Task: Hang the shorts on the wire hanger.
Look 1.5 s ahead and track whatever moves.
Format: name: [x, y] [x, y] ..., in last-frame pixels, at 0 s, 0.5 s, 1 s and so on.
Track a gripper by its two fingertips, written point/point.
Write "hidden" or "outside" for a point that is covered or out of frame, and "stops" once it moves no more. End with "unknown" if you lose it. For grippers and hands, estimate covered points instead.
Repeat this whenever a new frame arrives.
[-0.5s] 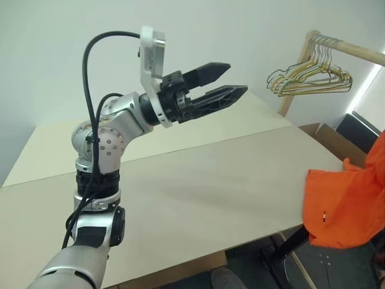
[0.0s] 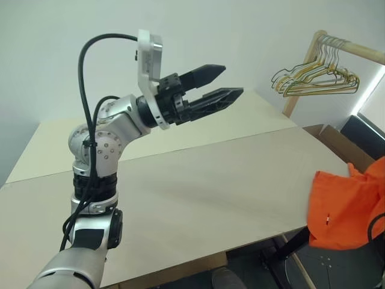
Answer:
orange shorts: [350, 207] [354, 213] [359, 220] [365, 254]
left gripper: [226, 67]/[244, 90] [222, 65]/[241, 87] [214, 65]/[233, 85] [168, 123]/[183, 148]

